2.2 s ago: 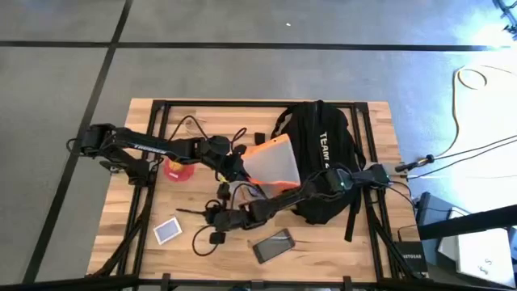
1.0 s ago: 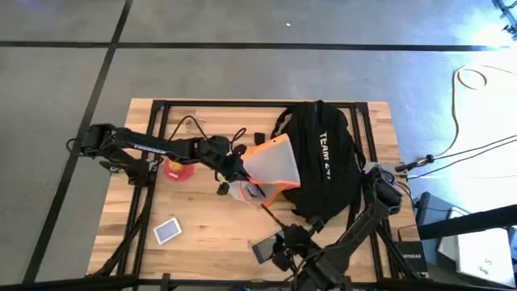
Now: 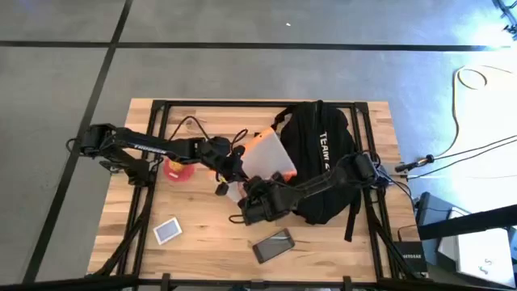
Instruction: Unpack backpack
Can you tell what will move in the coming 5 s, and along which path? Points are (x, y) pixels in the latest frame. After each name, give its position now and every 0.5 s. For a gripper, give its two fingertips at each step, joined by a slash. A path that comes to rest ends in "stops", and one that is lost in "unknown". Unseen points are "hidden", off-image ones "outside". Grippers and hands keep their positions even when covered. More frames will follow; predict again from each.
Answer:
left gripper: (262, 194)/(252, 179) (263, 195)/(252, 180) (265, 195)/(254, 180) (266, 195)/(254, 180) (267, 196)/(254, 180) (268, 196)/(255, 180) (269, 196)/(256, 178) (269, 196)/(256, 177) (261, 179)/(254, 175) (253, 164)/(252, 173) (251, 161)/(250, 171)
right gripper: (241, 172)/(239, 174) (252, 189)/(244, 210) (221, 211)/(214, 232) (196, 220)/(193, 234) (180, 226)/(180, 234) (187, 223)/(187, 229) (206, 221)/(206, 226) (226, 220)/(226, 222) (240, 219)/(241, 220) (253, 202)/(253, 206) (258, 180)/(259, 189)

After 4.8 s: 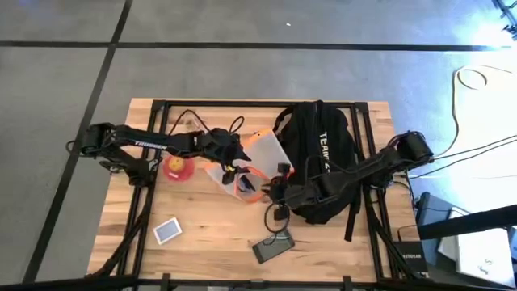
translucent pouch with orange trim: (250, 165) (250, 165) (248, 165) (246, 164) (244, 164) (242, 164) stops
left gripper: (251, 161)/(250, 171) (251, 161)/(250, 171) (251, 161)/(250, 171) (251, 160)/(250, 171) (251, 160)/(250, 171) (218, 182)/(214, 190) (185, 204)/(177, 210) (177, 223)/(165, 228) (175, 224)/(160, 235) (175, 223)/(160, 238) (173, 221)/(163, 239)
right gripper: (262, 185)/(262, 191) (253, 172)/(254, 187) (253, 171)/(255, 185) (252, 169)/(255, 183) (252, 167)/(255, 182) (249, 165)/(251, 173) (246, 163)/(246, 165) (244, 165)/(245, 166) stops

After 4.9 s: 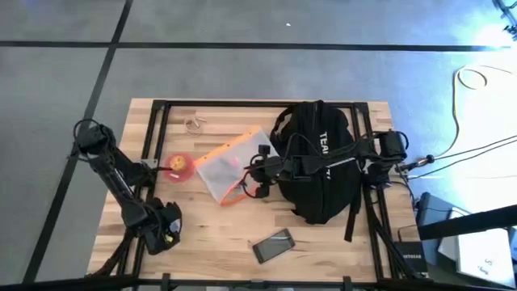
blue and white card box: (167, 230) (167, 230) (168, 229) (177, 225) (204, 214) (225, 201) (233, 189) (235, 185) (236, 199) (232, 202) (229, 194)
left gripper: (174, 221)/(162, 239) (171, 220)/(166, 239) (168, 220)/(171, 238) (176, 216)/(181, 234) (201, 205)/(211, 222) (219, 193)/(233, 207) (227, 182)/(242, 194) (229, 178)/(244, 189) (230, 191)/(247, 204) (226, 194)/(241, 209) (224, 186)/(237, 198)

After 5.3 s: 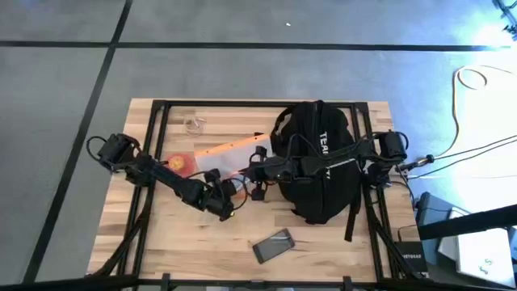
blue and white card box: (230, 189) (233, 180) (234, 183) (234, 185) (233, 184) (231, 177) (229, 171) stops
left gripper: (225, 182)/(238, 193) (227, 174)/(241, 185) (227, 176)/(241, 187) (227, 178)/(242, 189) (226, 177)/(242, 187) (224, 171)/(241, 181) (221, 165)/(240, 174) (204, 180)/(218, 188) (177, 168)/(191, 176) (180, 158)/(184, 171) (182, 156)/(183, 171)

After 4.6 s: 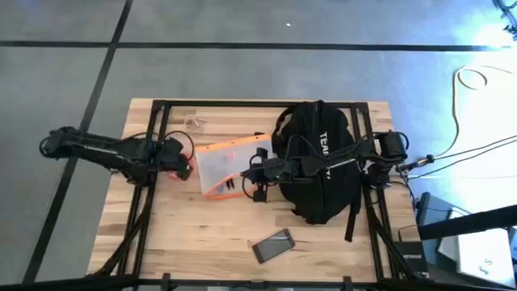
small round yellow-orange item: hidden hidden hidden (176, 163) hidden hidden hidden (196, 160) (214, 172) (233, 211) (241, 207)
left gripper: (182, 156)/(183, 171) (182, 156)/(183, 171) (182, 155)/(183, 172) (182, 155)/(182, 172) (179, 156)/(179, 172) (179, 156)/(179, 172) (179, 157)/(179, 171) (191, 154)/(191, 168) (218, 164)/(216, 181) (236, 201)/(236, 222) (237, 193)/(245, 210)

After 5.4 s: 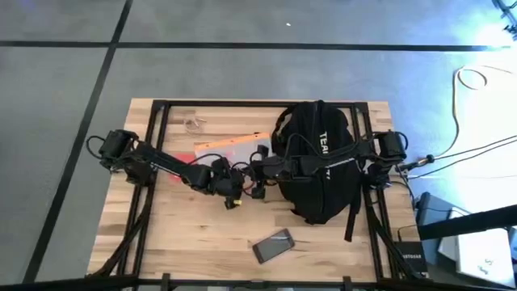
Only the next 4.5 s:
left gripper: (235, 172)/(244, 186) (232, 169)/(242, 182) (231, 168)/(242, 181) (228, 170)/(241, 180) (227, 171)/(236, 178) (230, 170)/(236, 175) (242, 172)/(244, 176) (243, 173)/(245, 177) (242, 174)/(245, 177) (246, 171)/(247, 175)

